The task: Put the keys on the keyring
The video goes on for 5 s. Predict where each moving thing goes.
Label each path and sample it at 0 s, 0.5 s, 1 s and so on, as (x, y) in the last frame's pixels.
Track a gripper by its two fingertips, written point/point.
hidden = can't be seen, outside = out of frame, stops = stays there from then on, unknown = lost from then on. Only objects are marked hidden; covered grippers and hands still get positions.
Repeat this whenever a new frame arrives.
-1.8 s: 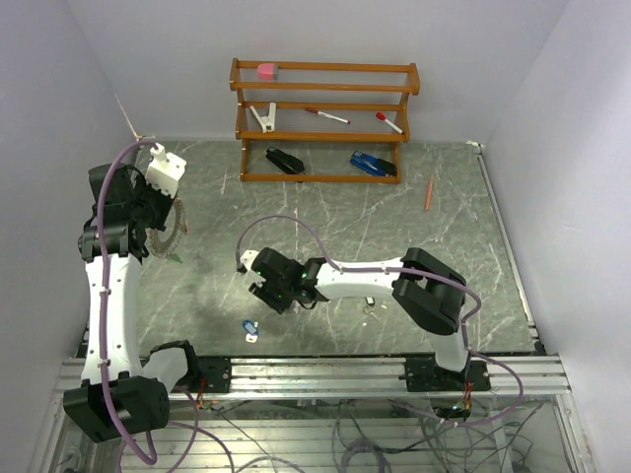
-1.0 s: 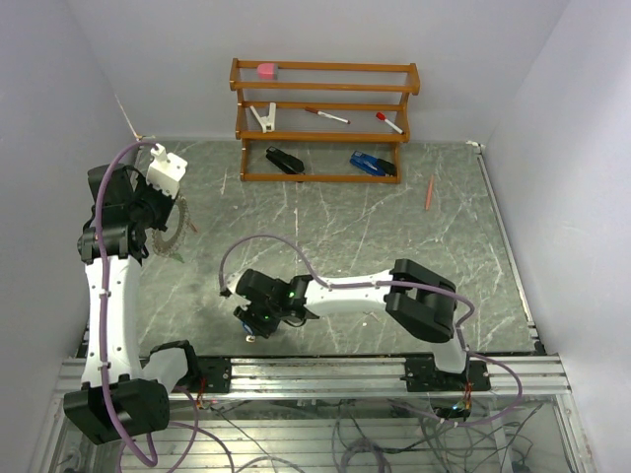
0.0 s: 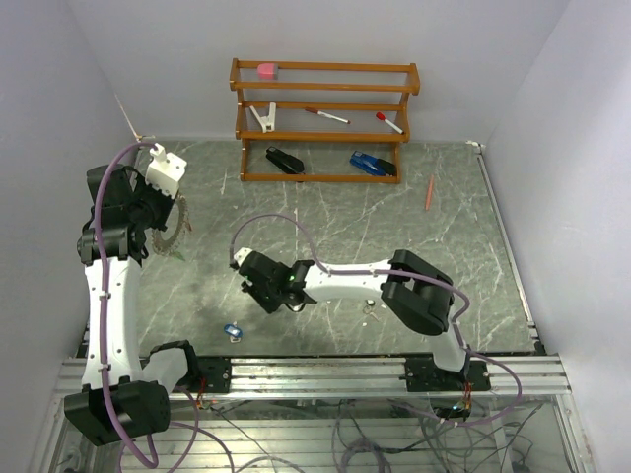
key with blue tag: (233, 333) (233, 333) hidden (232, 334) (229, 335) (227, 336) (230, 332) (261, 296) (262, 291) (262, 291) hidden
robot's right gripper: (261, 307)/(263, 304) (238, 336)/(248, 321) (230, 340)/(240, 327) (240, 338)/(244, 333) (232, 344)/(243, 331) (229, 342)/(237, 334) (234, 336)/(238, 332) (280, 300)/(282, 299) (289, 282)/(293, 280) (262, 292)/(272, 284) (258, 301)/(267, 295)

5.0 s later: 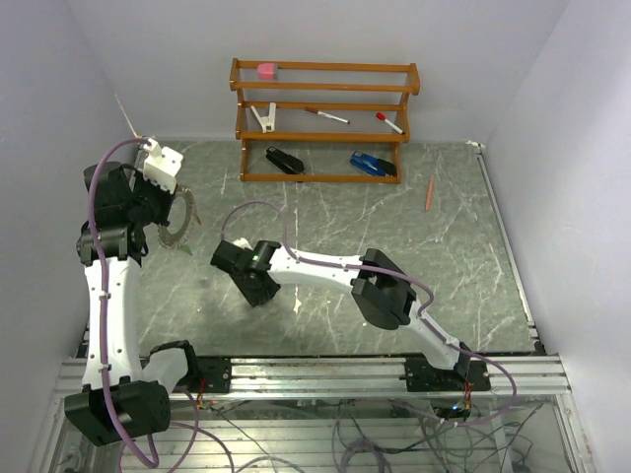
robot's right gripper: (258, 302)/(268, 295) (263, 302)/(269, 298) (260, 294)/(269, 288) (269, 290)/(274, 288) (269, 289)/(278, 284) (288, 287)/(293, 277) (268, 299)/(265, 284) (265, 298)/(261, 287) (266, 299)/(264, 291) (265, 292)/(265, 292) (266, 292)/(265, 291)

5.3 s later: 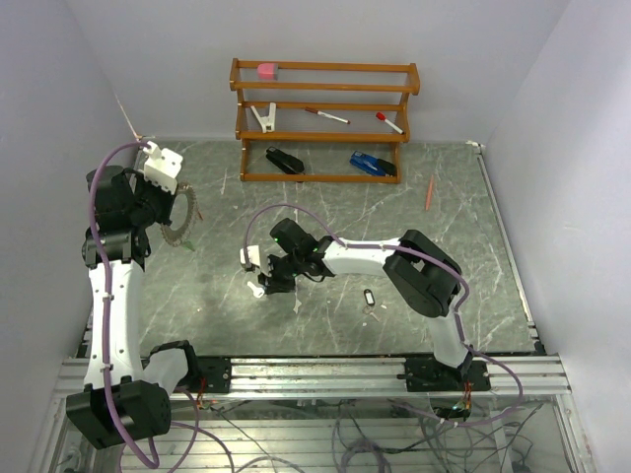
key with blue tag: (259, 288) (258, 288) (257, 287) (265, 262) (272, 236) (267, 226) (250, 228) (247, 228) (250, 227) stops
large metal keyring disc: (178, 214) (178, 214) (183, 215) (203, 221) (233, 231) (246, 239) stops
key with red tag: (200, 215) (200, 215) (204, 216) (227, 220) (263, 240) (276, 250) (278, 248) hidden hidden hidden hidden
key with green tag: (188, 245) (188, 245) (192, 246) (210, 252) (237, 263) (246, 270) stops
robot's left gripper: (173, 192)/(174, 193) (173, 192)/(174, 193) (174, 192)/(175, 193) (198, 199)/(199, 200) (239, 213)/(239, 214) (246, 218)/(247, 219) stops
robot's right gripper: (266, 293)/(266, 289) (264, 291)/(264, 288) (262, 290)/(262, 289) (270, 269)/(270, 268) (272, 231)/(272, 230) (268, 221)/(269, 220) (248, 217)/(249, 217) (247, 220)/(248, 219) (253, 216)/(253, 216) stops

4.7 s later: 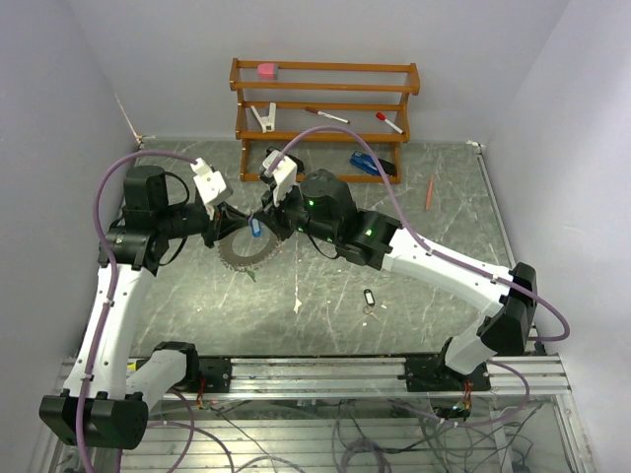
key with blue tag: (254, 225) (254, 230) (255, 228) (257, 227) (264, 229) (269, 235) stops
large metal keyring disc: (248, 243) (245, 243) (246, 238) (250, 236) (258, 240) (264, 249) stops
key with red tag: hidden (278, 250) (281, 246) (285, 241) (292, 247) (297, 261) (300, 267) (301, 269) (302, 268) stops
key with green tag: (250, 275) (246, 273) (248, 265) (253, 262) (260, 268) (264, 278) (266, 283) (267, 285) (267, 284) stops
robot's left gripper: (249, 220)/(250, 221) (248, 223)/(248, 224) (248, 219)/(249, 221) (251, 217)/(251, 218) (256, 220)/(256, 221) (261, 227)/(262, 228) (263, 231)/(263, 232) (263, 232)/(263, 233) (263, 232)/(263, 233) (263, 231)/(263, 232) (260, 228)/(261, 232)
robot's right gripper: (254, 214)/(255, 213) (255, 218)/(256, 218) (257, 218)/(258, 217) (259, 220)/(262, 217) (282, 216)/(286, 208) (276, 225)/(279, 215) (269, 225)/(274, 208) (268, 227)/(271, 212) (267, 232)/(269, 221) (268, 230)/(269, 225) (271, 227)/(272, 224)

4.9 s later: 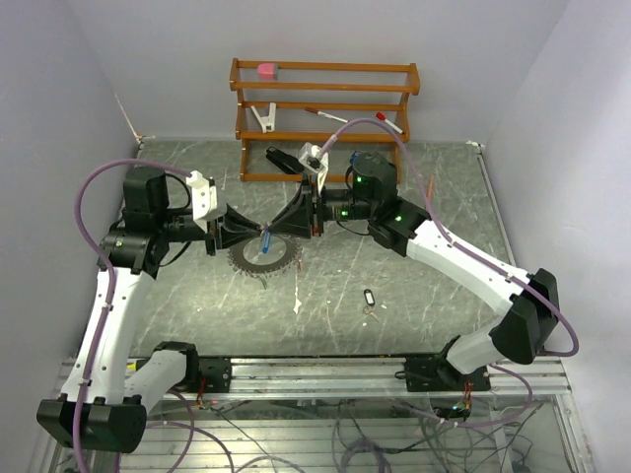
key with blue tag: (266, 239) (269, 235) (271, 232) (271, 236) (265, 237) (265, 237) (267, 234) (272, 234) (275, 233) stops
key with green tag: (262, 282) (263, 282) (265, 281) (264, 280) (265, 281) (266, 279) (265, 279) (266, 278) (266, 278) (268, 277) (273, 275)
robot's right gripper: (270, 228)/(271, 224) (272, 224)/(273, 223) (272, 234)/(274, 222) (269, 225)/(270, 212) (267, 226)/(268, 216) (267, 225)/(267, 216) (273, 223)/(275, 213) (271, 221)/(273, 210) (268, 222)/(268, 209) (268, 221)/(268, 219) (269, 227)/(269, 225)

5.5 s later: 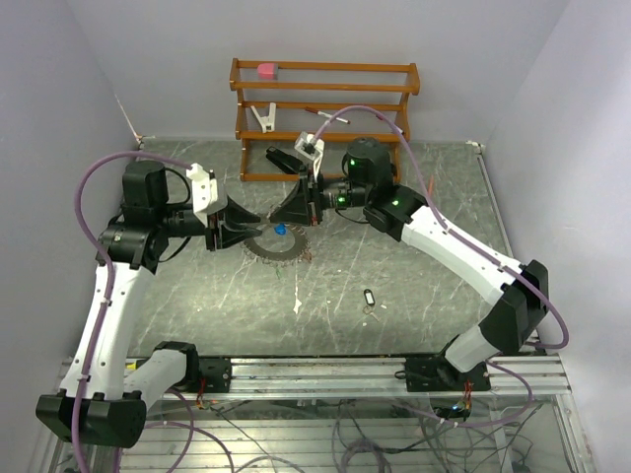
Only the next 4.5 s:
key with blue tag: (279, 228) (276, 231) (275, 230) (273, 228) (274, 228) (271, 228) (274, 216) (282, 205) (275, 207) (285, 204)
large metal keyring disc: (275, 241) (274, 243) (273, 241) (272, 239) (274, 240) (267, 234) (277, 230) (264, 217) (274, 215) (276, 214)
key with red tag: (308, 256) (306, 260) (305, 259) (304, 258) (306, 257) (274, 261) (288, 270) (268, 253) (281, 258) (304, 250)
key with green tag: (278, 272) (277, 275) (275, 274) (274, 272) (277, 272) (261, 250) (287, 249) (252, 232) (278, 232) (275, 232)
robot's left gripper: (260, 220)/(262, 232) (259, 210)/(262, 222) (261, 212)/(263, 222) (261, 212)/(263, 220) (262, 215)/(262, 215) (263, 218)/(263, 218) (272, 203)/(272, 203) (266, 192)/(266, 192) (266, 190)/(266, 190) (264, 187)/(264, 187)
robot's right gripper: (270, 219)/(271, 217) (267, 222)/(267, 221) (265, 221)/(266, 219) (264, 219)/(265, 218) (264, 219)/(265, 217) (277, 217)/(283, 206) (288, 202)/(291, 197) (275, 191)/(277, 189) (276, 189)/(280, 184) (274, 188)/(278, 183)

